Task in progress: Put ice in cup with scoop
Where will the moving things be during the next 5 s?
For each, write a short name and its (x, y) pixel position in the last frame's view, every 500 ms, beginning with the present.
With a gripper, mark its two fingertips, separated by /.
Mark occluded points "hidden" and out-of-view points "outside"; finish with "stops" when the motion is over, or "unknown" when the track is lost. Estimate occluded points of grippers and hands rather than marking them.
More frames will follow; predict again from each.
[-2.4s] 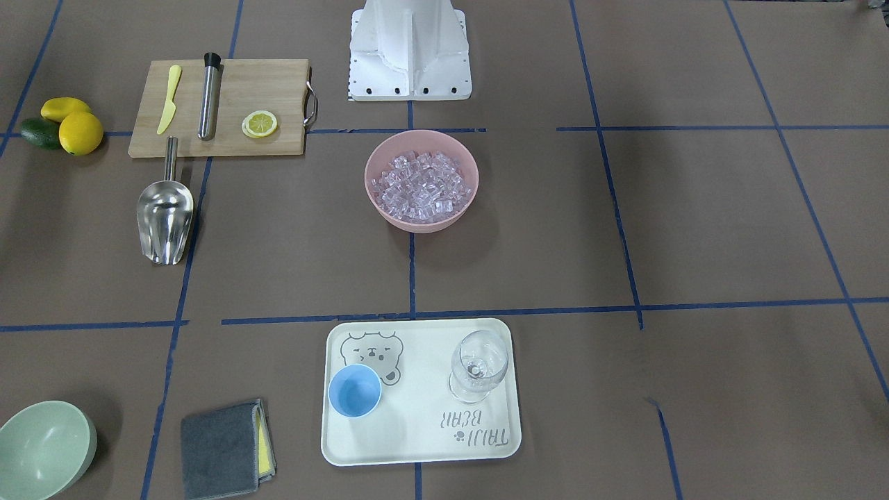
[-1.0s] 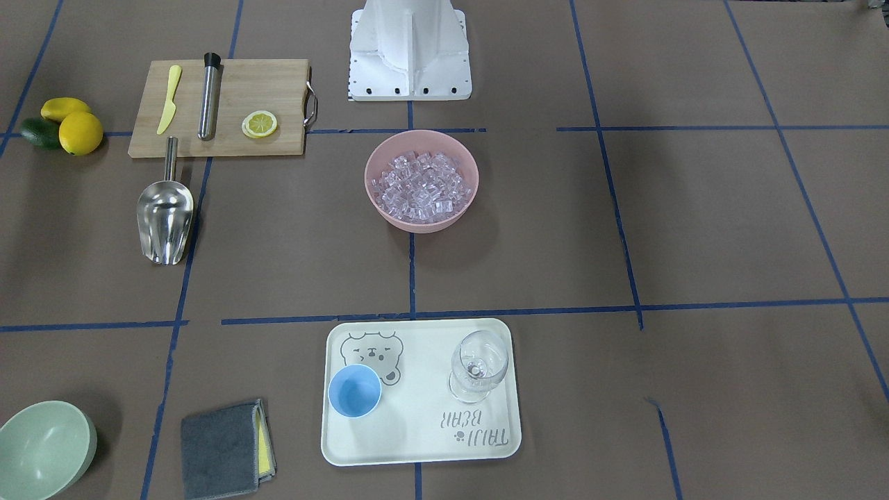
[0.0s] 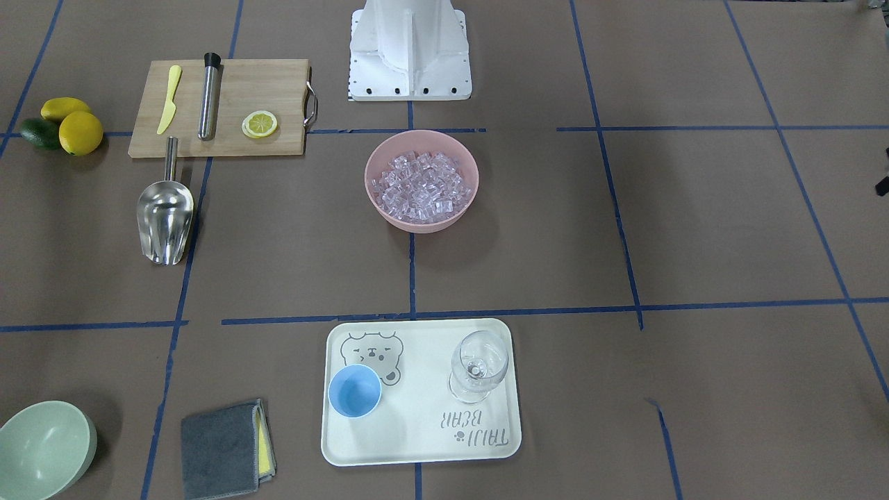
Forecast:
robot's left gripper: outside/(882, 192) (777, 234)/(733, 194) (627, 242)/(600, 201) (539, 229)/(524, 190) (491, 223)/(483, 185) (477, 224)/(469, 187) stops
robot's right gripper: outside outside outside (7, 177)/outside (39, 168)/outside (117, 150)/(57, 161) (163, 127)/(112, 134) (192, 145)/(145, 149) (195, 149)/(163, 152) (195, 150)/(166, 152) (188, 152)/(164, 153)

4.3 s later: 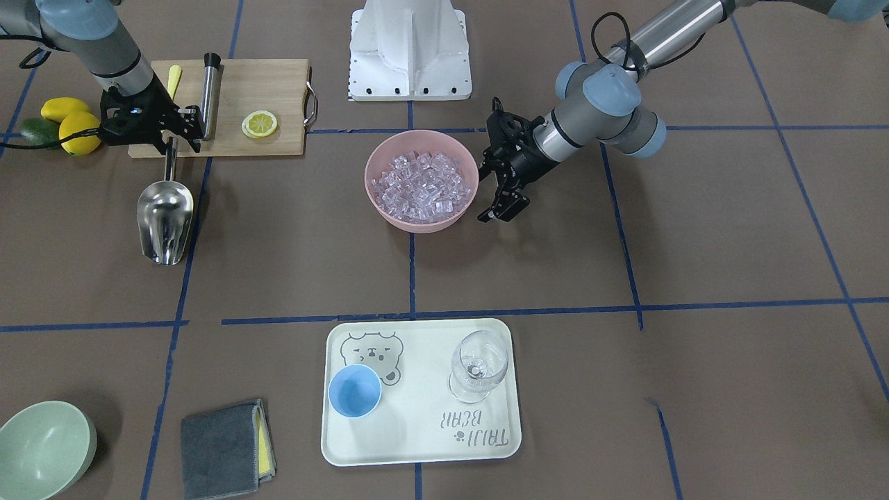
metal scoop: (165, 212) (163, 213) (162, 214) (160, 215) (170, 204) (203, 189) (254, 171) (311, 143) (343, 131) (352, 131) (361, 132)
robot's right gripper: (197, 149)/(166, 151) (191, 151)/(165, 152) (183, 152)/(167, 153) (176, 154)/(165, 155) (170, 143)/(159, 145) (183, 141)/(172, 147) (219, 115)/(208, 121) (272, 74)/(262, 81) (285, 68)/(276, 75) (294, 64)/(286, 72) (304, 70)/(296, 77)

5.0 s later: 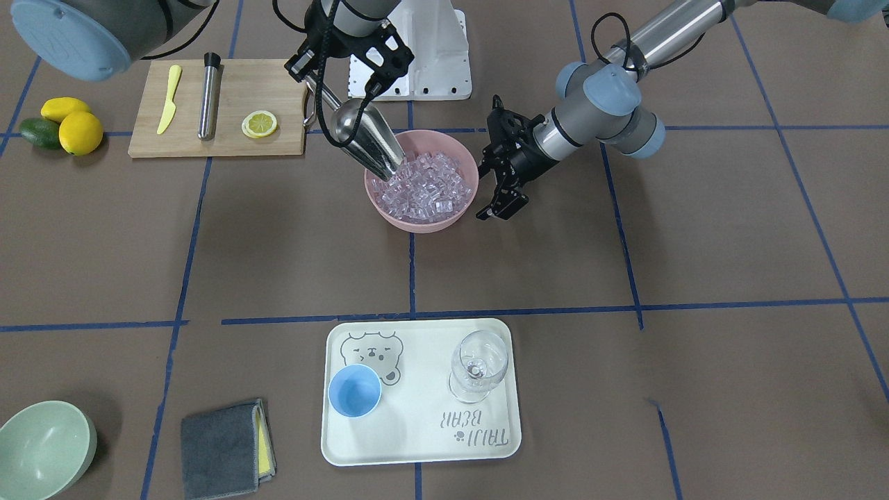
metal scoop: (361, 132) (368, 137) (375, 142) (387, 152) (398, 163) (394, 165) (391, 166) (393, 160) (390, 162) (370, 181) (359, 229)
few clear ice cubes: (424, 187) (424, 187) (424, 187) (426, 189) (429, 190) (426, 190) (424, 190) (424, 181) (418, 184) (396, 208) (382, 260)
robot's right gripper: (303, 69)/(296, 77) (308, 72)/(302, 80) (314, 84)/(307, 92) (329, 101)/(323, 109) (341, 117)/(335, 125) (334, 129)/(329, 136) (324, 135)/(319, 143) (325, 128)/(319, 136) (325, 122)/(318, 130) (315, 125)/(305, 133) (326, 157)/(313, 163)

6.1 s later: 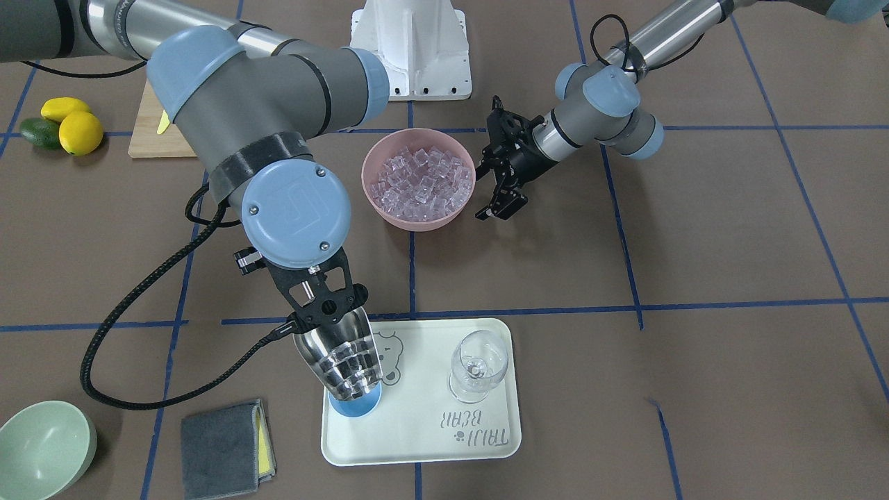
metal scoop: (336, 343) (330, 330) (328, 331) (328, 332) (327, 327) (326, 322) (319, 322) (312, 322) (273, 303) (205, 268) (166, 251)
robot's left gripper: (477, 219)/(470, 183) (477, 220)/(470, 183) (478, 220)/(471, 183) (477, 220)/(470, 183) (477, 220)/(470, 183) (477, 220)/(470, 183) (477, 220)/(470, 183) (476, 220)/(469, 183) (483, 225)/(474, 188) (522, 248)/(505, 208) (583, 272)/(557, 229)
robot's right gripper: (299, 246)/(286, 251) (282, 230)/(269, 237) (274, 233)/(261, 240) (273, 233)/(260, 240) (260, 230)/(247, 238) (267, 227)/(253, 235) (262, 231)/(248, 238) (256, 228)/(242, 236) (232, 218)/(218, 225) (185, 187)/(170, 191) (155, 163)/(140, 167)

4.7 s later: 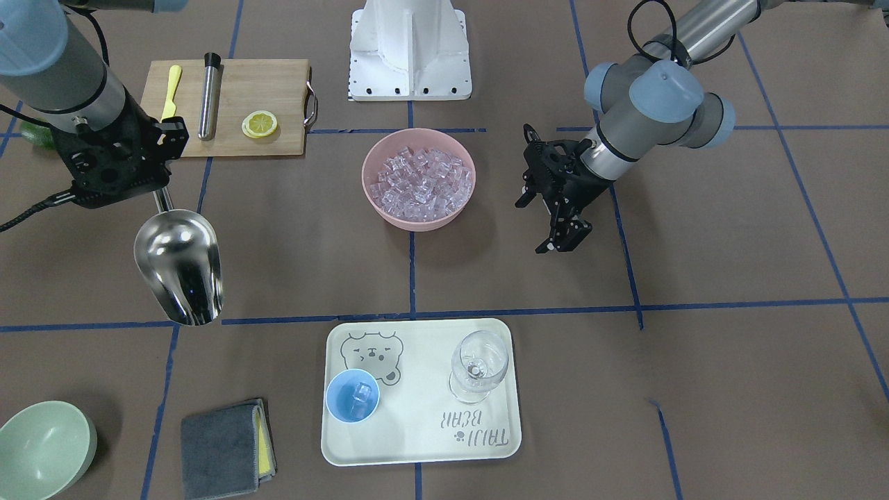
metal scoop: (178, 254) (158, 249) (138, 243) (118, 238) (106, 243) (95, 249) (111, 242) (137, 231) (156, 223) stops
robot's left gripper: (540, 254)/(520, 211) (629, 287)/(597, 244) (818, 299)/(762, 263) outside outside outside stops
robot's right gripper: (167, 171)/(153, 176) (148, 162)/(133, 167) (129, 164)/(115, 169) (113, 159)/(99, 163) (108, 160)/(94, 164) (107, 175)/(93, 177) (147, 167)/(135, 168) (169, 160)/(158, 160) (176, 160)/(165, 160) (182, 160)/(170, 160) (201, 166)/(165, 168)

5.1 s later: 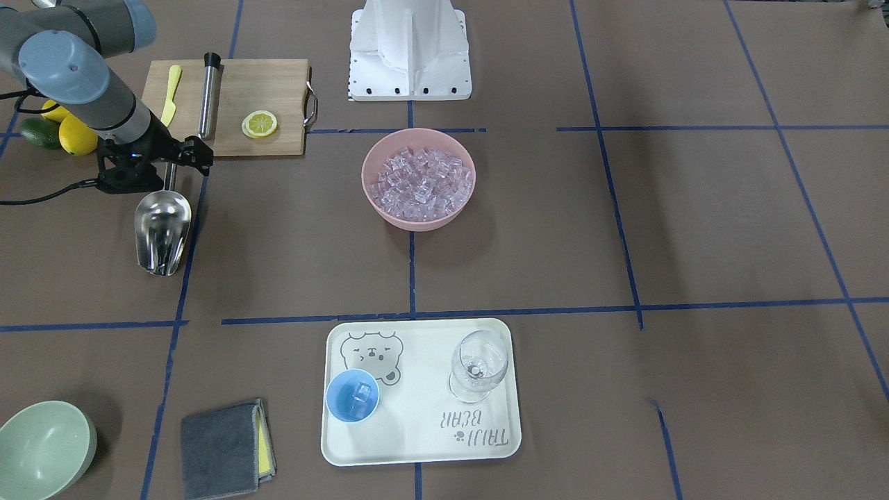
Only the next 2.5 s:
robot's right gripper: (204, 171)/(159, 174) (135, 199)/(79, 203) outside outside outside outside

